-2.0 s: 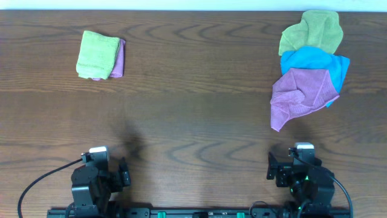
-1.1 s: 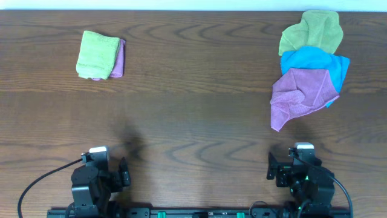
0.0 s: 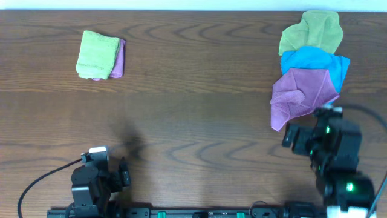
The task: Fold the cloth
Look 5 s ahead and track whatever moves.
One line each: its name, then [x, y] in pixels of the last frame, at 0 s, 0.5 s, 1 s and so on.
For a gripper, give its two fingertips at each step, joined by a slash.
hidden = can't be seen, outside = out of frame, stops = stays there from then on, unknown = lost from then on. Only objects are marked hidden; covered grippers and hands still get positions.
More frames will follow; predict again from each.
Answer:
purple cloth: [301, 96] [301, 96] [301, 96] [301, 96] [282, 99] [218, 107] [212, 107] [209, 107] [209, 107] [209, 107] [212, 104]
robot's right gripper: [288, 124]/[322, 130] [301, 78]/[332, 88] [288, 79]/[315, 89] [286, 92]/[292, 94] [268, 78]/[268, 78] [187, 107]/[198, 101] [189, 100]/[204, 96] [219, 95]/[236, 95] [224, 103]/[234, 104] [228, 101]/[228, 101] [228, 79]/[228, 79]

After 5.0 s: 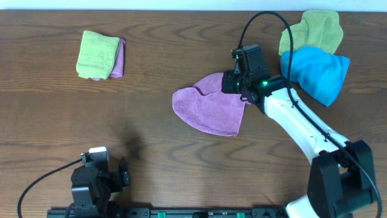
purple cloth: [212, 104] [212, 97] [212, 93] [212, 93] [212, 93] [212, 93] [208, 96] [205, 98] [200, 105] [195, 110] [195, 110]
robot's left gripper: [93, 162]/[123, 159] [93, 162]/[123, 159] [93, 162]/[123, 159] [93, 162]/[123, 159] [93, 162]/[123, 159] [93, 162]/[123, 159] [93, 162]/[123, 159] [93, 162]/[123, 159] [93, 162]/[123, 159] [93, 162]/[123, 159] [105, 145]/[134, 143]
robot's right gripper: [228, 79]/[228, 79] [211, 54]/[216, 55] [209, 72]/[235, 73] [220, 142]/[247, 147] [223, 135]/[239, 145] [226, 127]/[238, 137] [227, 130]/[237, 138] [212, 135]/[212, 135] [164, 143]/[175, 146] [169, 134]/[181, 133] [208, 112]/[222, 113]

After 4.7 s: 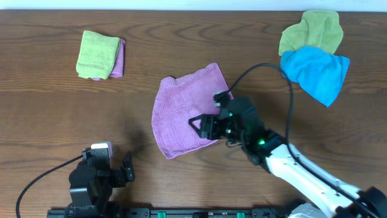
purple cloth: [195, 110] [195, 110] [195, 110] [195, 110] [195, 110] [195, 110] [195, 110] [195, 111] [194, 112] [198, 104] [200, 77]
robot's left gripper: [100, 153]/[130, 152] [120, 129]/[146, 124] [146, 139]/[161, 122] [157, 157]/[167, 137] [162, 156]/[171, 135] [169, 156]/[179, 140] [168, 147]/[168, 147] [169, 152]/[169, 152] [169, 153]/[169, 152] [170, 149]/[171, 149] [168, 61]/[168, 61]
robot's right gripper: [189, 122]/[203, 121] [214, 114]/[229, 115] [230, 109]/[247, 113] [230, 110]/[247, 114] [230, 110]/[247, 114] [228, 111]/[245, 115] [230, 115]/[249, 120] [229, 117]/[247, 122] [230, 119]/[245, 124] [235, 120]/[235, 120] [235, 67]/[235, 67]

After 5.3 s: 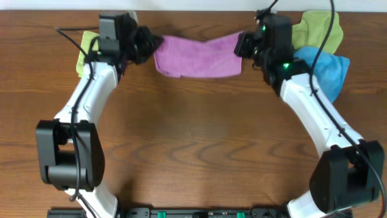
purple cloth: [198, 57] [200, 36] [200, 34] [205, 64] [210, 93] [210, 105] [212, 105] [216, 140] [216, 148] [206, 96] [207, 69]
robot's left gripper: [161, 37]/[162, 37] [156, 18]/[156, 18] [156, 18]/[156, 17] [161, 73]/[162, 73] [171, 117]/[172, 117] [171, 141]/[171, 140] [172, 132]/[172, 131] [163, 134]/[163, 134] [157, 140]/[158, 140] [168, 78]/[168, 77] [162, 60]/[162, 59]
robot's right gripper: [241, 34]/[241, 34] [248, 16]/[248, 16] [248, 14]/[248, 14] [249, 61]/[249, 61] [252, 103]/[252, 103] [253, 128]/[253, 128] [255, 122]/[255, 122] [268, 146]/[268, 146] [273, 145]/[273, 145] [250, 72]/[250, 72] [253, 60]/[253, 60]

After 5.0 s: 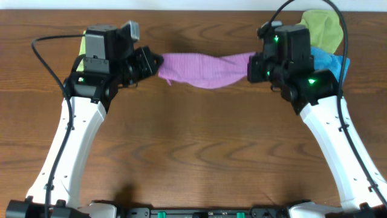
purple cloth: [207, 69] [205, 118] [209, 131] [210, 130] [211, 130] [211, 130] [212, 130] [214, 129] [217, 128] [218, 128] [215, 120]
robot's left gripper: [162, 60]/[162, 59] [160, 135]/[161, 135] [162, 155]/[162, 155] [164, 142]/[167, 141] [164, 143]/[182, 131] [179, 152]/[193, 136] [181, 156]/[195, 142] [181, 156]/[194, 142] [190, 154]/[193, 151] [191, 153]/[191, 153] [184, 138]/[184, 138]
robot's right gripper: [253, 60]/[253, 60] [253, 116]/[253, 116] [258, 154]/[258, 154] [254, 132]/[254, 132] [255, 135]/[255, 135] [255, 135]/[255, 135] [255, 136]/[255, 136] [255, 136]/[255, 136] [254, 136]/[254, 136] [255, 137]/[255, 137] [251, 109]/[251, 109]

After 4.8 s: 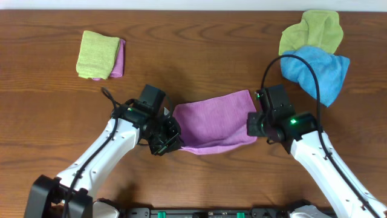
purple cloth: [215, 122] [213, 117] [212, 117] [211, 116] [212, 112] stops
robot's left gripper: [186, 146]/[186, 146] [177, 123]/[178, 123] [176, 117]/[177, 117] [177, 112]/[177, 112] [177, 103]/[177, 103] [168, 107]/[177, 101] [158, 107]/[169, 99] [176, 98]/[176, 98] [181, 112]/[182, 112] stops
robot's right gripper: [256, 124]/[256, 124] [247, 100]/[247, 100] [244, 96]/[244, 96] [248, 92]/[248, 92] [253, 90]/[253, 90] [251, 92]/[260, 93] [254, 89]/[270, 90] [254, 95]/[275, 100] [244, 103]/[262, 109] [243, 100]/[259, 107] [244, 100]/[257, 105]

